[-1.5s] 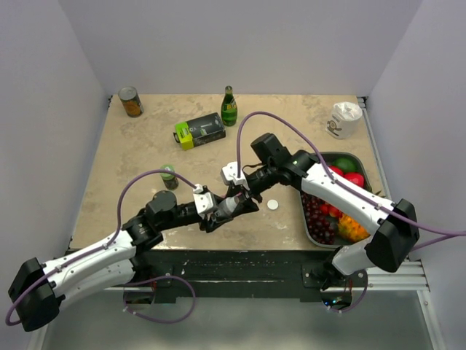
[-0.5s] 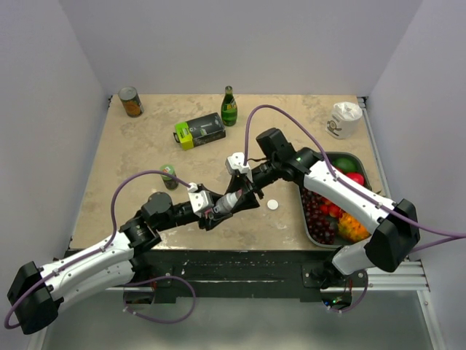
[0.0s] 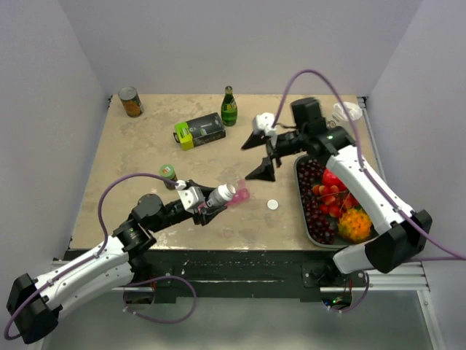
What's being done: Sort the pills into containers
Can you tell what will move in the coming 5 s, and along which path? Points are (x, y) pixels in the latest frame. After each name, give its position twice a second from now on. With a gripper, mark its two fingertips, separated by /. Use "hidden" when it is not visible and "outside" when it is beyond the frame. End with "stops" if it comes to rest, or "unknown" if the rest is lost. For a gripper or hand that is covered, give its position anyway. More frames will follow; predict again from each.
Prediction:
white pill bottle: (221, 195) (208, 168) (196, 140) (215, 174) (224, 189) (222, 194) (220, 197) (221, 202) (224, 205) stops
pink pill organizer: (222, 202) (222, 202) (222, 202) (222, 202) (222, 202) (222, 202) (219, 205) (216, 208) stops
robot's left gripper: (219, 190)/(226, 205) (174, 108)/(187, 119) (194, 126)/(204, 141) (218, 173)/(224, 188) (223, 184)/(227, 198) (220, 189)/(224, 202) (218, 191)/(221, 204) (217, 194)/(219, 208) (223, 198)/(224, 212) stops
robot's right gripper: (245, 179)/(241, 150) (263, 169)/(271, 147) (266, 165)/(275, 144) (272, 168)/(281, 146) (256, 174)/(259, 171) (249, 185)/(250, 185) (244, 189)/(244, 189) (240, 197)/(240, 197) (246, 188)/(248, 187) stops

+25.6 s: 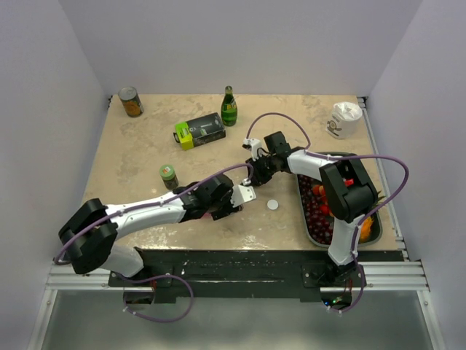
white pill bottle: hidden (226, 195) (225, 179) (222, 182) (206, 199) (208, 198) (212, 198) (225, 203) (227, 202) (228, 203) (226, 196)
white bottle cap: (272, 205) (272, 205) (272, 205) (272, 205) (272, 205) hidden hidden (251, 173) (242, 188) (238, 195) (233, 187)
robot's left gripper: (221, 196)/(226, 209) (221, 191)/(228, 204) (225, 169)/(235, 184) (227, 174)/(232, 191) (210, 189)/(216, 208) (211, 188)/(218, 205) (214, 189)/(221, 206) (226, 197)/(231, 212) (229, 197)/(234, 212) (229, 198)/(235, 213) (227, 193)/(234, 207)
robot's right gripper: (247, 186)/(250, 184) (249, 185)/(254, 180) (262, 170)/(272, 148) (272, 201)/(265, 174) (275, 212)/(267, 189) (274, 213)/(269, 196) (272, 208)/(270, 201) (249, 181)/(247, 171) (241, 198)/(237, 189) (237, 202)/(233, 193) (232, 196)/(230, 187)

